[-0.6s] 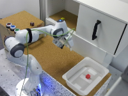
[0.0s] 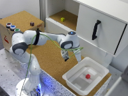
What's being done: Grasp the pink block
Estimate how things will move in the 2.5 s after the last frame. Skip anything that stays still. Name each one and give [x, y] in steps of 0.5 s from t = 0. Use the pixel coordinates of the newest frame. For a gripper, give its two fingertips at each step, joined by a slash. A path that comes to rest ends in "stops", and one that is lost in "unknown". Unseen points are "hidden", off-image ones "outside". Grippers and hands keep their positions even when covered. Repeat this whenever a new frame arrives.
gripper: [79, 60]/[77, 55] [84, 67]/[84, 61] [87, 71]/[89, 65] [87, 74]/[91, 68] [87, 75]/[91, 69] [87, 76]/[91, 71]

